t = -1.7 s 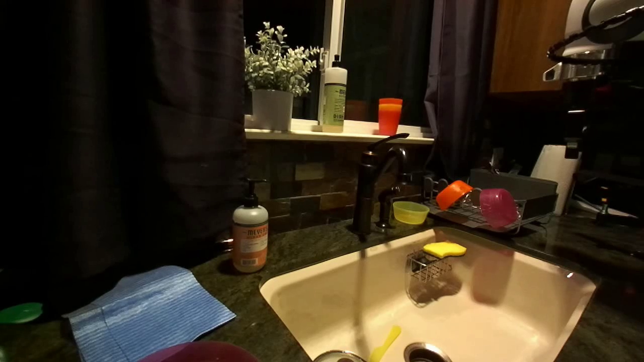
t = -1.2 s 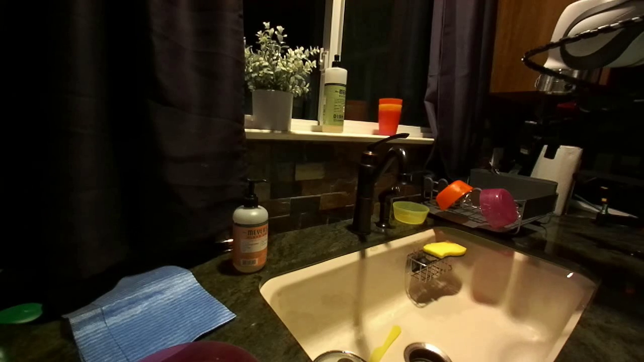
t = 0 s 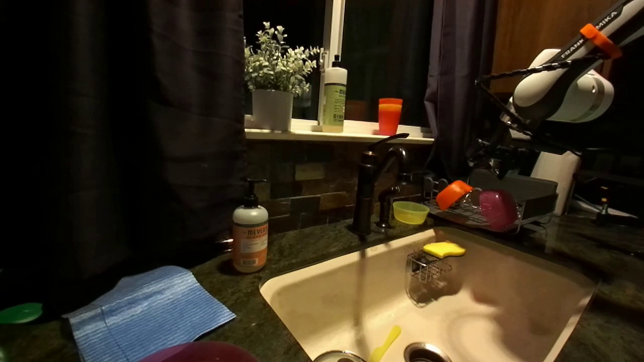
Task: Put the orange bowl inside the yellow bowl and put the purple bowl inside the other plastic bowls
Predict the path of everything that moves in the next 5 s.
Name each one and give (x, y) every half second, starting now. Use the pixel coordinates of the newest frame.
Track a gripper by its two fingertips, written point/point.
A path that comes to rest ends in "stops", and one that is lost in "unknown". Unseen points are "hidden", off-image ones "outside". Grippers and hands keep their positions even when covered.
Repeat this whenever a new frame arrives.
black robot gripper: (470, 171)/(501, 179) (461, 171)/(490, 181) (456, 173)/(485, 185) (453, 174)/(482, 186) (450, 175)/(479, 188) (448, 176)/(476, 189) (446, 178)/(472, 191) (450, 182)/(466, 190) (456, 179)/(464, 184) (457, 177)/(464, 182) (455, 174)/(462, 179)

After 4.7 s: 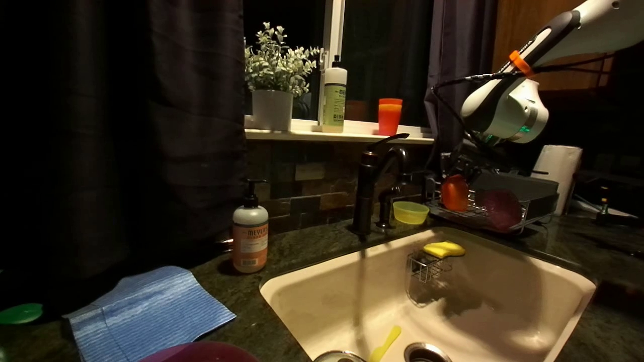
orange bowl: (455, 193) (453, 189) (451, 185) (443, 177) (440, 180) (438, 182) (434, 182) (431, 181) (425, 185) (419, 192) (418, 196)
black robot gripper: (457, 177)/(464, 182) (454, 173)/(461, 178) (452, 169)/(459, 174) (444, 162)/(451, 166) (439, 167)/(446, 171) (433, 174)/(439, 176) (428, 179)/(434, 178) (423, 184)/(428, 180) (417, 191)/(422, 187) (413, 198)/(418, 194) (413, 202)/(418, 198)

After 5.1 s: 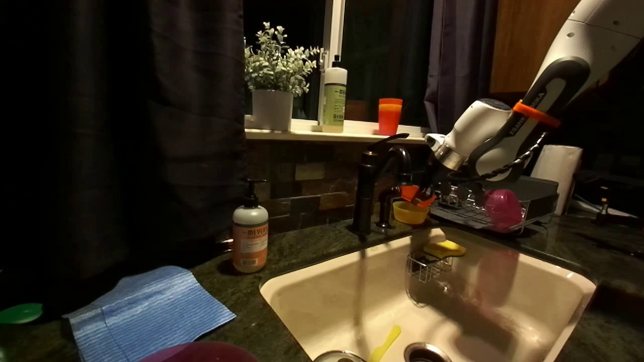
orange bowl: (418, 196) (416, 199) (414, 202) (413, 206) stops
black robot gripper: (413, 202)/(418, 198) (412, 205)/(418, 199) (411, 200)/(413, 193) (410, 195)/(408, 186) (410, 189)/(403, 179) (429, 184)/(419, 175) (452, 180)/(438, 172) (468, 180)/(447, 173) (480, 180)/(453, 176) (492, 180)/(459, 180) (499, 183)/(464, 187)

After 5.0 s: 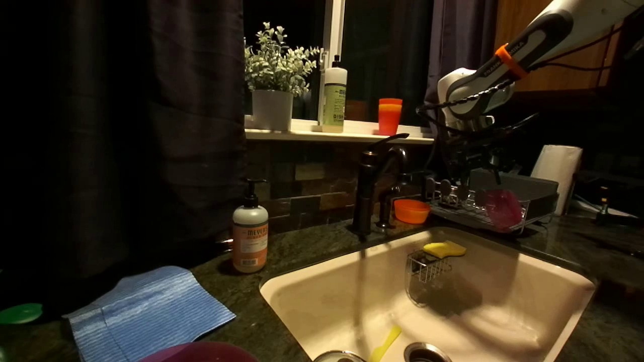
small purple bowl: (502, 209) (502, 209) (502, 209) (501, 208) (500, 207) (501, 202) (501, 196) (493, 206) (483, 222) (472, 237) (472, 269)
black robot gripper: (499, 183)/(464, 187) (507, 185)/(471, 194) (514, 187)/(478, 201) (513, 191)/(480, 204) (514, 192)/(484, 202) (520, 190)/(492, 198) (520, 185)/(496, 193) (509, 184)/(489, 190) (494, 185)/(479, 189) (480, 186)/(468, 188) (485, 181)/(470, 184)

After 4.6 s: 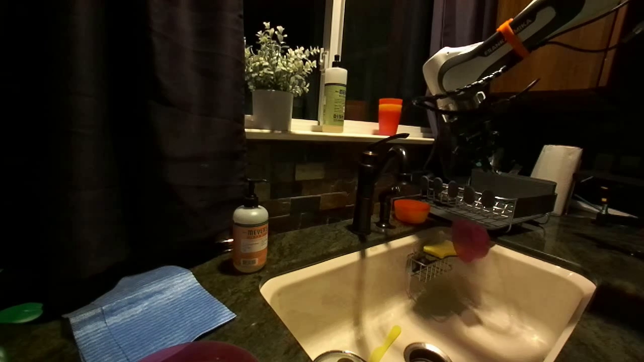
small purple bowl: (470, 240) (472, 276) (475, 311) stops
black robot gripper: (477, 186)/(466, 188) (487, 179)/(472, 182) (498, 173)/(477, 177) (517, 187)/(480, 190) (518, 214)/(480, 217) (514, 229)/(476, 229) (502, 258)/(468, 260) (490, 288)/(460, 291) (480, 300)/(452, 306) (469, 306)/(452, 311) (460, 309)/(455, 311)

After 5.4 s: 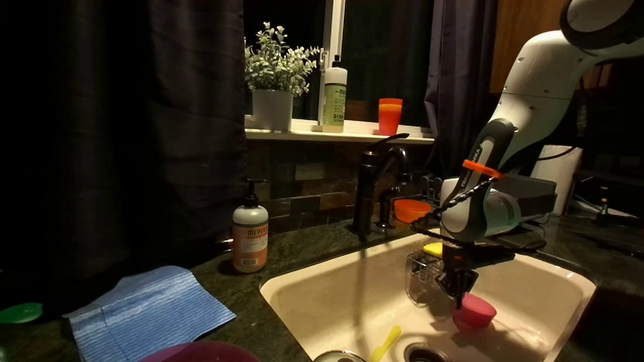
small purple bowl: (473, 312) (476, 289) (472, 252) (462, 223) (454, 205) (447, 197) (436, 194) (425, 192) (419, 198) (414, 203) (412, 206)
black robot gripper: (461, 307)/(456, 309) (460, 286)/(455, 287) (456, 249)/(451, 250) (449, 221)/(444, 222) (444, 205)/(439, 206) (440, 197)/(435, 198) (431, 195)/(427, 194) (423, 193)/(419, 191) (417, 199)/(414, 196) (415, 203)/(411, 199) (421, 198)/(408, 191)

